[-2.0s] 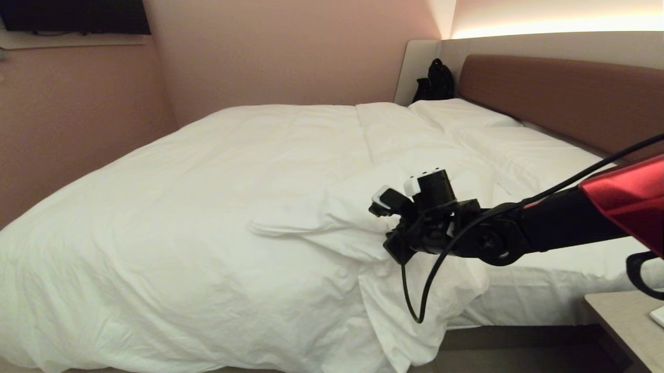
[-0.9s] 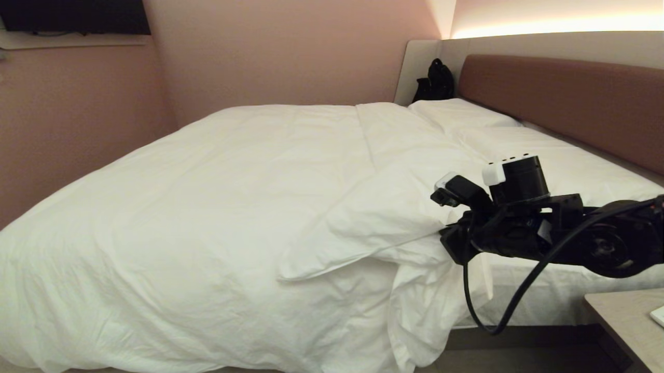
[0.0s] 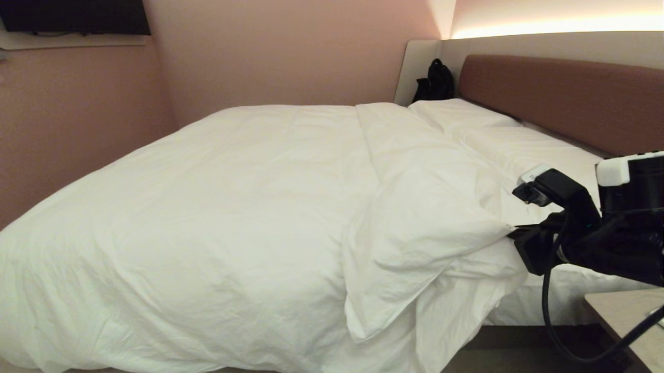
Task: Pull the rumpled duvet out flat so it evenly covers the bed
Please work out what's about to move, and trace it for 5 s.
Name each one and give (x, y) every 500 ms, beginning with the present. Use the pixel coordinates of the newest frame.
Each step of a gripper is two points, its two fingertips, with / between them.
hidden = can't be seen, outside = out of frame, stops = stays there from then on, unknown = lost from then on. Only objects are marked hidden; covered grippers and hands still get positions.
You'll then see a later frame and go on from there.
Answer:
white duvet: (274, 249) (286, 250) (295, 251) (301, 252) (301, 252) (298, 252) (290, 251) stops
robot's right gripper: (510, 231)/(510, 231) (547, 243)/(547, 243) (573, 259)/(573, 258) (590, 271)/(590, 271) (582, 280)/(602, 273) (585, 269)/(636, 254) (638, 184)/outside (609, 208)/(641, 208) (569, 180)/(569, 180) (494, 185)/(494, 185) (450, 214)/(450, 214)

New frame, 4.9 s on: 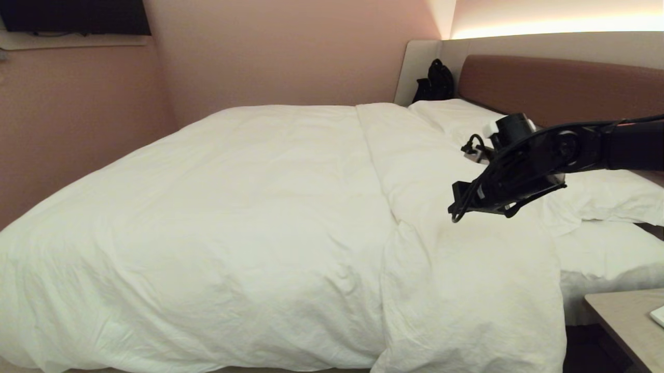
robot's right gripper: (452, 211)/(453, 211) (426, 221)/(435, 221) (395, 236)/(422, 232) (389, 234)/(423, 223) (392, 236)/(429, 222) (391, 242)/(428, 227) (393, 248)/(430, 232) (392, 251)/(429, 234) (390, 254)/(426, 237) (390, 255)/(426, 237) (398, 251)/(417, 242)

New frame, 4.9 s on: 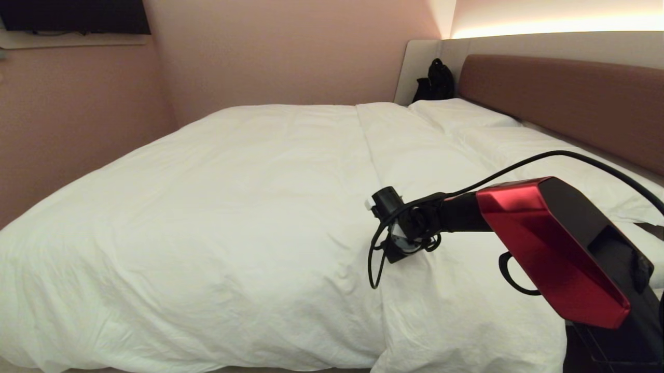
robot's right gripper: (395, 252)/(419, 241) (407, 246)/(407, 245) (409, 246)/(409, 246) (410, 259)/(410, 259) (405, 242)/(405, 242) (396, 219)/(396, 219) (399, 213)/(400, 213) (399, 219)/(400, 218) (409, 231)/(409, 231) (418, 246)/(419, 246) (425, 227)/(425, 227)

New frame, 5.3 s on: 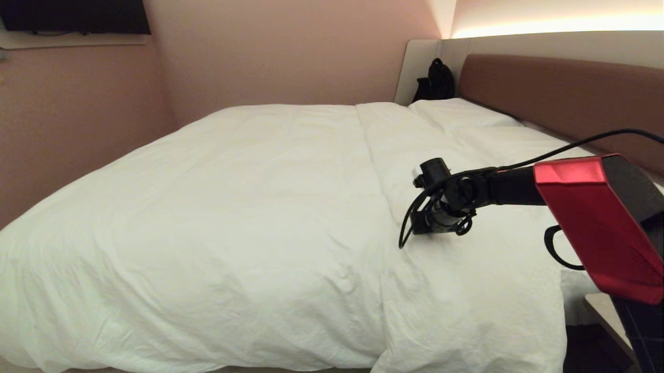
robot's right gripper: (427, 229)/(427, 229) (419, 243)/(419, 243) (411, 234)/(411, 234) (403, 229)/(403, 229) (393, 234)/(393, 234) (383, 228)/(383, 228) (400, 200)/(400, 200) (426, 212)/(426, 212) (437, 219)/(438, 219) (468, 226)/(468, 226) (508, 233)/(508, 233)

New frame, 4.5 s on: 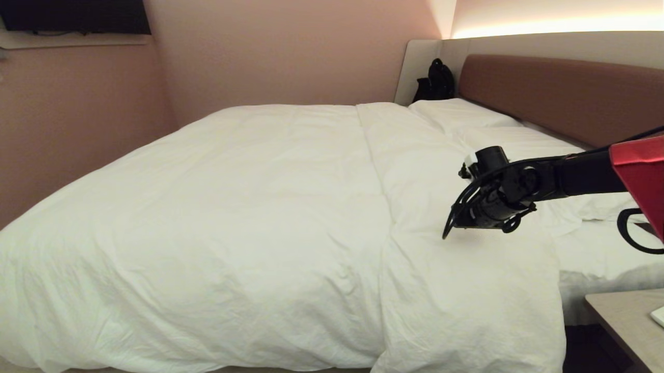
robot's right gripper: (466, 225)/(466, 225) (506, 233)/(506, 233) (527, 226)/(527, 226) (534, 232)/(534, 232) (527, 236)/(527, 236) (517, 244)/(517, 244) (501, 243)/(501, 242) (470, 241)/(470, 241) (436, 243)/(436, 243) (414, 244)/(414, 244) (412, 233)/(412, 233)

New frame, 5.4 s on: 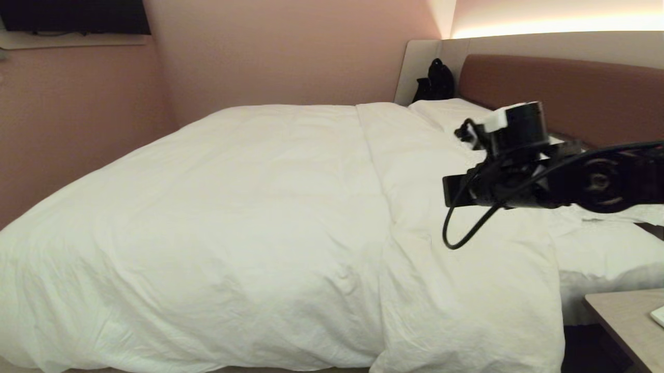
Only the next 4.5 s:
robot's right gripper: (449, 191)/(450, 191) (586, 164)/(587, 164) outside outside stops

